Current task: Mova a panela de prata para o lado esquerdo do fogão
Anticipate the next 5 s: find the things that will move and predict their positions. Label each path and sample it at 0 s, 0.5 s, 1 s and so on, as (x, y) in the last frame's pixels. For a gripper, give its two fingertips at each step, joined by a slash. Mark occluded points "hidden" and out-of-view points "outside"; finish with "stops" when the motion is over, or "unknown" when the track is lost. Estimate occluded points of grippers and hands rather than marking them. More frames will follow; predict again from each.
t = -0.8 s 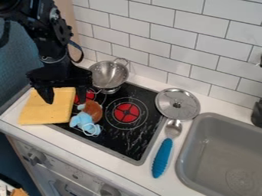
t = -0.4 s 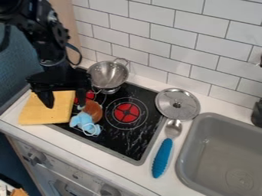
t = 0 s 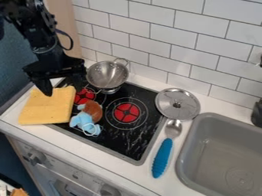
silver colander: (108, 76) (108, 76) (108, 76) (108, 76) (110, 76) (112, 77) (114, 76) (115, 75) (120, 85) (129, 109) (130, 129)
black robot gripper: (49, 96)/(79, 92) (52, 85)/(78, 77) (63, 83)/(86, 74) (77, 85)/(100, 77) (88, 84)/(100, 80) (94, 83)/(99, 82) (95, 82)/(99, 81) (94, 83)/(98, 81) (98, 93)/(102, 91) (106, 116)/(111, 114) (107, 135)/(112, 133)

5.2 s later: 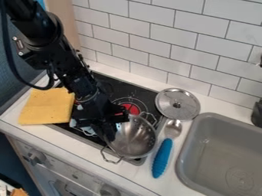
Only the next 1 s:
black robot gripper: (108, 142)/(113, 140) (110, 145)/(116, 143) (101, 144)/(122, 140)

